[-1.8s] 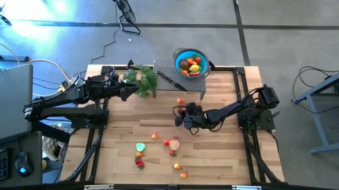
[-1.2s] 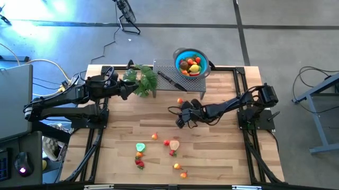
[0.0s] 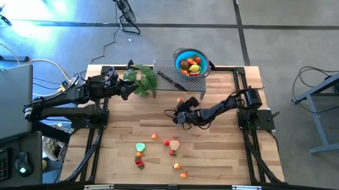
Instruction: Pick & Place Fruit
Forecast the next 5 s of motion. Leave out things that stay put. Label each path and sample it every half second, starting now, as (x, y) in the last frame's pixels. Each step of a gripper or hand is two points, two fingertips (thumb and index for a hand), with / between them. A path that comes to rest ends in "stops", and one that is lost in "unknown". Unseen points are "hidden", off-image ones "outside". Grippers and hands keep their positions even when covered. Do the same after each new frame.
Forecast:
orange-red cherry: hidden hidden hidden hidden hidden (176, 105) (183, 96) (189, 87) (189, 80) hidden (195, 63)
robot's right gripper: (174, 106)/(179, 101) (174, 105)/(178, 101) (175, 103)/(176, 102) (175, 105)/(175, 105) (171, 103)/(171, 103) (174, 99)/(174, 99) (182, 93)/(182, 93) (188, 83)/(188, 83) (191, 69)/(191, 69) (194, 61)/(194, 61) (199, 60)/(199, 60)

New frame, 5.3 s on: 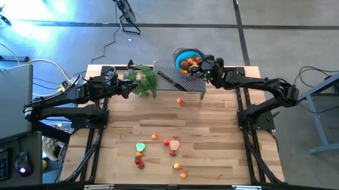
robot's left gripper: (133, 82)/(137, 84) (133, 82)/(137, 84) (133, 82)/(137, 85) (133, 82)/(137, 85) (134, 84)/(138, 87) (137, 89)/(140, 92) (138, 98)/(140, 103) (138, 104)/(140, 110) (142, 110)/(144, 116) (142, 114)/(143, 121) (132, 114)/(134, 122)
robot's right gripper: (199, 59)/(199, 59) (199, 59)/(199, 59) (193, 61)/(197, 60) (191, 64)/(194, 63) (185, 80)/(187, 78) (183, 95)/(184, 92) (179, 103)/(180, 101) (178, 110)/(179, 108) stops

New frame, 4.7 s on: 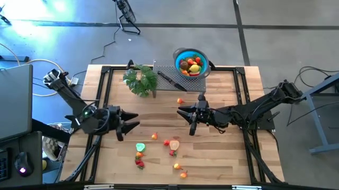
robot's right gripper: (177, 111)/(178, 108) (176, 113)/(177, 110) (174, 115)/(174, 111) (157, 126)/(158, 122) (170, 135)/(169, 132) (172, 134)/(172, 130) (172, 138)/(171, 125) (172, 145)/(171, 131) (174, 150)/(171, 137) (176, 151)/(172, 139) (176, 151)/(173, 139)

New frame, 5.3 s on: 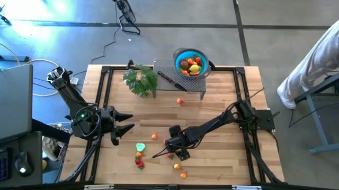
pink fruit half: hidden hidden hidden hidden hidden (176, 87) (181, 70) (188, 59) (193, 54) (193, 55) (190, 56)
hand on the right: outside outside outside outside outside outside outside (295, 51)/(290, 53) (313, 85)/(316, 87) outside outside
robot's left gripper: (133, 116)/(134, 125) (133, 116)/(134, 125) (133, 116)/(134, 125) (133, 116)/(134, 125) (133, 116)/(134, 125) (133, 115)/(134, 123) (131, 111)/(134, 119) (130, 109)/(133, 117) stops
robot's right gripper: (176, 151)/(172, 139) (176, 151)/(172, 139) (175, 150)/(173, 141) (170, 143)/(169, 133) (166, 118)/(168, 107) (172, 90)/(177, 79) (176, 74)/(182, 65) (184, 62)/(190, 54) (188, 57)/(195, 50) (190, 59)/(196, 53) (190, 61)/(198, 53)

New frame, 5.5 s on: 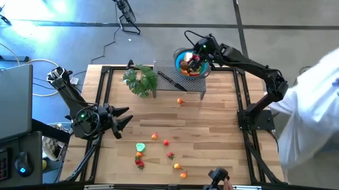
robot's right gripper: (190, 59)/(198, 51) (185, 68)/(191, 59) (178, 91)/(182, 80) (176, 113)/(176, 103) (177, 127)/(179, 117) (188, 128)/(194, 119) (195, 133)/(203, 127) (192, 137)/(200, 133) (181, 133)/(187, 128) (178, 120)/(182, 116) (178, 114)/(185, 108)

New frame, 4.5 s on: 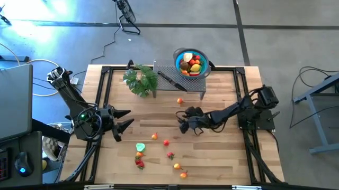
orange-red cherry: (180, 101) (180, 101) (180, 101) (180, 101) (180, 100) (180, 100) (177, 103) (174, 108) (174, 106) (176, 93) (178, 79)
robot's right gripper: (178, 120)/(182, 116) (178, 114)/(185, 108) (175, 113)/(182, 109) (173, 109)/(180, 105) (175, 102)/(183, 99) (176, 101)/(182, 98) (176, 103)/(179, 102) (171, 111)/(174, 109) (170, 110)/(172, 108) (173, 99)/(176, 96) (175, 81)/(179, 78)

